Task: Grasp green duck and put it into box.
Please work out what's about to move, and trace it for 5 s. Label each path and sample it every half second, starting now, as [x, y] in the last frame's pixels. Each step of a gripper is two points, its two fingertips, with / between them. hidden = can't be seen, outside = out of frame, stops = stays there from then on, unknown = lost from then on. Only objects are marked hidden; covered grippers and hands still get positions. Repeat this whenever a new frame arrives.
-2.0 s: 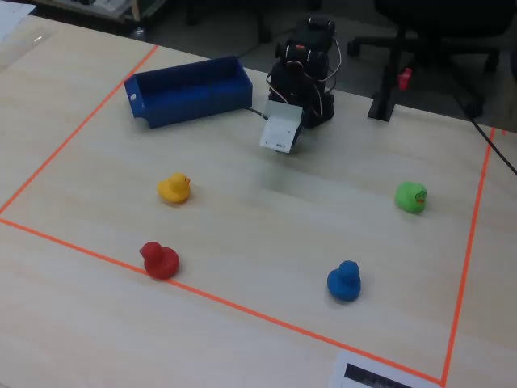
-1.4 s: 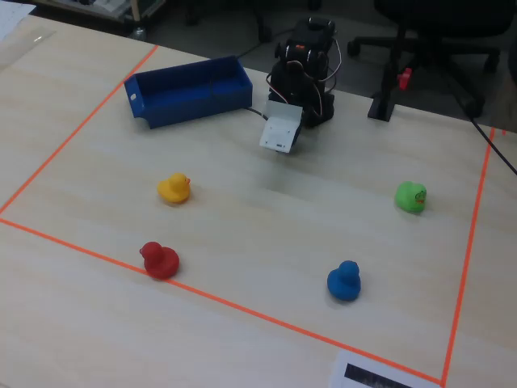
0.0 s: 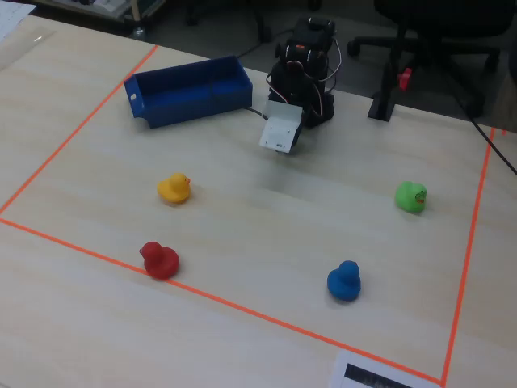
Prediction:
black robot gripper: [279, 152]/[288, 154] [279, 153]/[288, 155] [281, 153]/[289, 155] [282, 160]/[289, 160] [327, 149]/[339, 146] [386, 151]/[404, 142] [407, 169]/[428, 156] [410, 184]/[436, 167] [410, 191]/[433, 176] [410, 197]/[430, 185] [410, 204]/[427, 195]

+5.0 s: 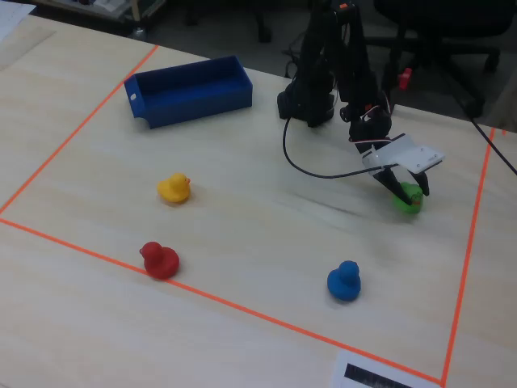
green rubber duck: [408, 198] [405, 191] [316, 159] [156, 56] [194, 42] [188, 63] [186, 76] [188, 84] [187, 88] stops
black robot gripper: [410, 204]/[427, 195] [408, 196]/[422, 188] [307, 162]/[326, 159] [142, 57]/[145, 47] [180, 45]/[183, 36] [174, 66]/[176, 56] [171, 80]/[174, 69] [183, 90]/[186, 83] [202, 100]/[207, 101] [232, 119]/[239, 123] [270, 146]/[278, 149]

